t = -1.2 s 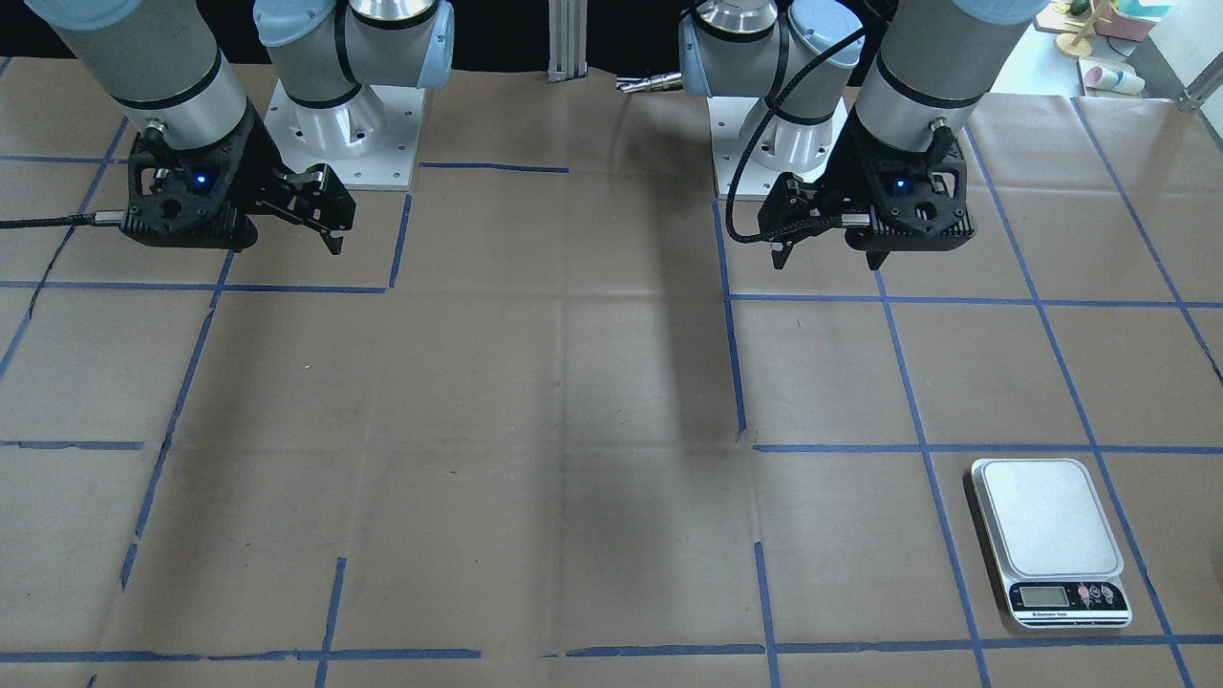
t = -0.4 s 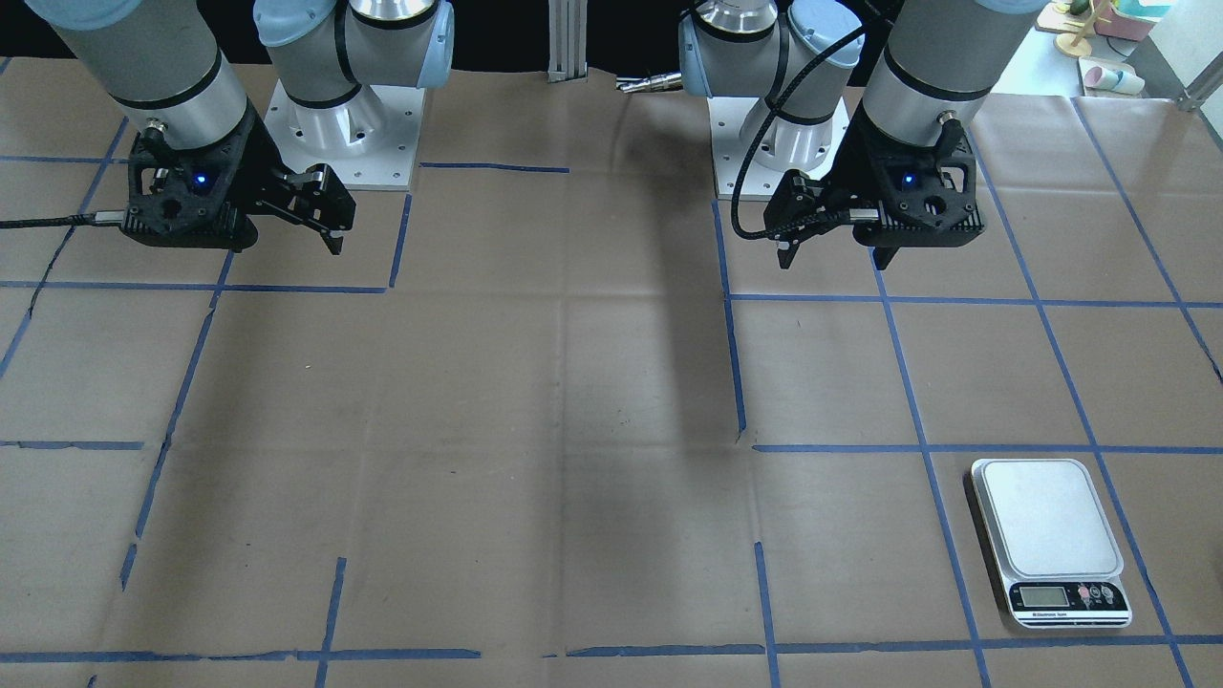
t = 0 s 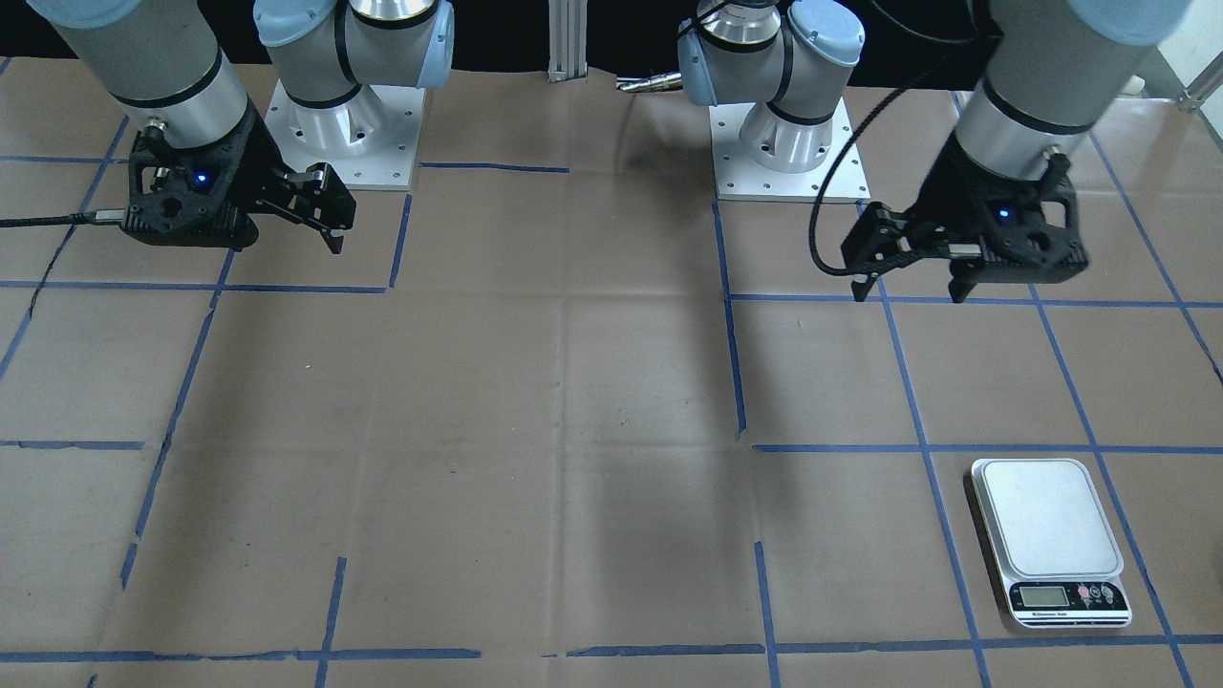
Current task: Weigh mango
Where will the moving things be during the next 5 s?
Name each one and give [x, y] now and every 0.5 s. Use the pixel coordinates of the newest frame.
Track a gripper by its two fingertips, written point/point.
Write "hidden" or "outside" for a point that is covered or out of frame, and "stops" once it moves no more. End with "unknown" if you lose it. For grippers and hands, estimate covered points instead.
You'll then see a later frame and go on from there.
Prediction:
red-yellow mango: hidden hidden hidden hidden hidden hidden hidden hidden [1215, 531] [1191, 531] [1148, 529]
robot's left gripper: [950, 297]/[862, 295] [1163, 392]/[1076, 391] outside outside outside outside outside outside outside [1139, 508]/[1094, 508] [1080, 499]/[1035, 501]

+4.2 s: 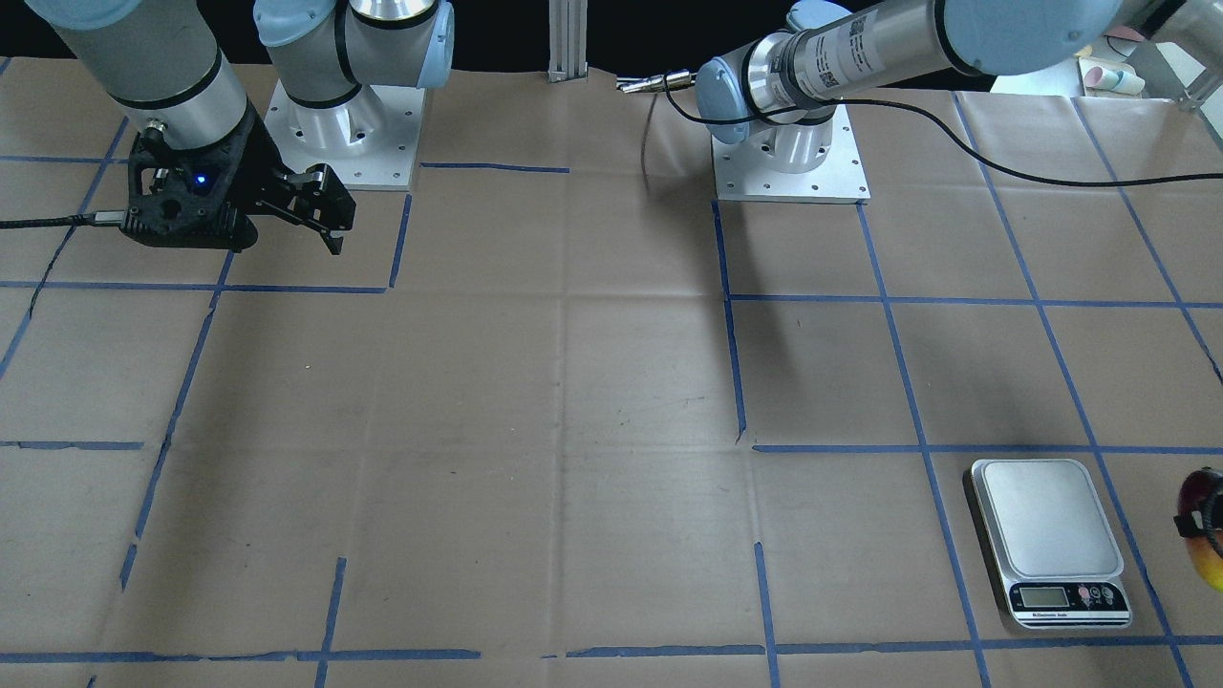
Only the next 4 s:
red-yellow mango: [1215, 531] [1173, 530] [1130, 529] [1091, 527] stops
robot's left gripper: [1221, 529]/[1178, 528] [1100, 503]/[1055, 503] [1085, 508]/[1040, 510] [1102, 524]/[1054, 527] [1145, 511]/[1073, 516] [1132, 416]/[1053, 427] [980, 327]/[897, 342] [878, 292]/[791, 302] [871, 278]/[784, 280]

